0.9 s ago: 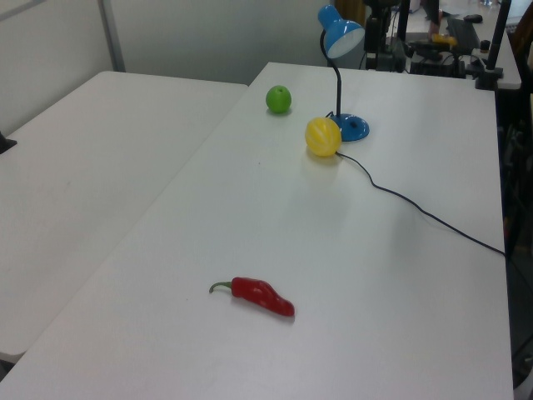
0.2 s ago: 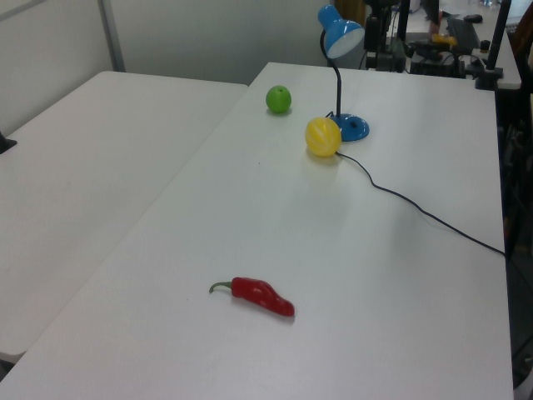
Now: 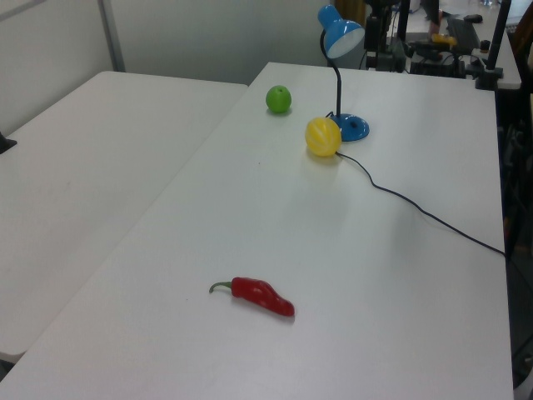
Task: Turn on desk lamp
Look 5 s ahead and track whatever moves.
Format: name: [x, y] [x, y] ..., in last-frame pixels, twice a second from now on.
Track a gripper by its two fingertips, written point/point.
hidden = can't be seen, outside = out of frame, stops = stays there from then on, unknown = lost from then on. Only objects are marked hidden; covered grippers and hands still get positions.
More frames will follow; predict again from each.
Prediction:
gripper: [380, 51]/[371, 67] [382, 52]/[374, 68] [380, 58]/[375, 70] [377, 67]/[377, 67] [378, 69]/[378, 70] [376, 89]/[376, 89] [375, 116]/[375, 116] [363, 124]/[363, 124] [356, 118]/[355, 118] [350, 119]/[350, 119] [350, 120]/[350, 120]

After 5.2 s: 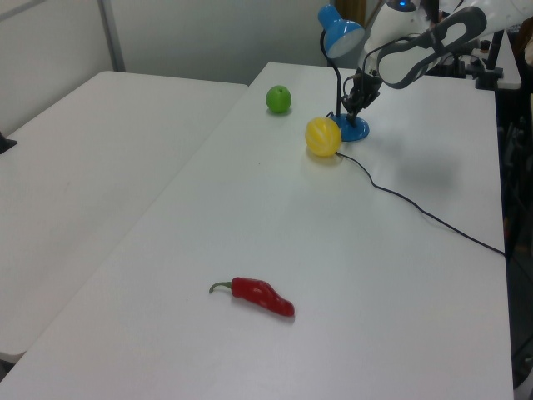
gripper: [350, 120]/[350, 120] [351, 121]/[350, 121] [350, 121]/[350, 121] [350, 120]/[349, 121] [350, 120]/[350, 120] [350, 119]/[350, 119] [355, 122]/[354, 122] [369, 116]/[369, 116] [385, 79]/[385, 79] [387, 62]/[384, 69] [395, 52]/[387, 70]

